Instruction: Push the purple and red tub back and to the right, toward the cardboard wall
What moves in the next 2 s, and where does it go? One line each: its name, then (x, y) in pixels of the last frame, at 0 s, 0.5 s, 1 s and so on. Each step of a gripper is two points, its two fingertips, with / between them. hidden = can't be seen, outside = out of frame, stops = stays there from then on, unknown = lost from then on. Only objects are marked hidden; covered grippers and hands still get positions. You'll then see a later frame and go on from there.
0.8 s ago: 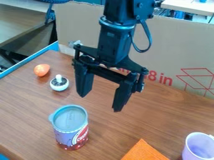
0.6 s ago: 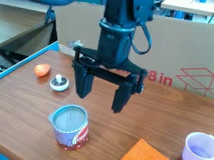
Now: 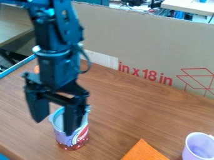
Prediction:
purple and red tub: (70, 127) (72, 125) (81, 114) (100, 98) (115, 87)
black robot gripper: (38, 122)/(69, 135) (30, 140)/(56, 152) (49, 128)/(72, 139) (76, 111)/(96, 120) (95, 98)/(114, 106)

